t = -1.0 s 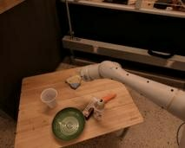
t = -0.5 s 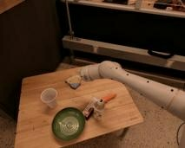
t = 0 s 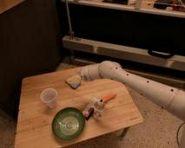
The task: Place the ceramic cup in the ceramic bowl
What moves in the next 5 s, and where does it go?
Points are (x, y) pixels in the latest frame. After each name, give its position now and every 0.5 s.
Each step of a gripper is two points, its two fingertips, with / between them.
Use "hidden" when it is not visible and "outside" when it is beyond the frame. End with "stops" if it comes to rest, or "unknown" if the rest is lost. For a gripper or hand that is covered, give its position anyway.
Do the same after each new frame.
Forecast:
robot's right gripper: (76, 72)/(67, 82) (76, 72)/(67, 82) (76, 72)/(67, 82) (73, 71)/(68, 84) (71, 70)/(68, 85) (70, 70)/(67, 85) (63, 67)/(60, 82) (57, 66)/(59, 83) (63, 64)/(59, 80) (77, 71)/(66, 83) (75, 77)/(62, 87)

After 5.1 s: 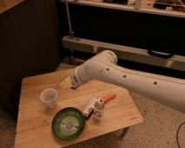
translucent white cup: (49, 98) (49, 98) (49, 98) (49, 98) (49, 98) (49, 98) (49, 98) (49, 98) (49, 94) (55, 93) (58, 102)
robot's right gripper: (74, 77)/(61, 88) (73, 77)/(59, 86) (73, 82)/(58, 91) (70, 84)/(56, 91) (63, 81)/(47, 88) (61, 85)/(46, 92) (60, 88)/(46, 95) (57, 92)/(50, 95) (56, 91)/(54, 92) (64, 87)/(62, 88) (66, 98)/(64, 100)

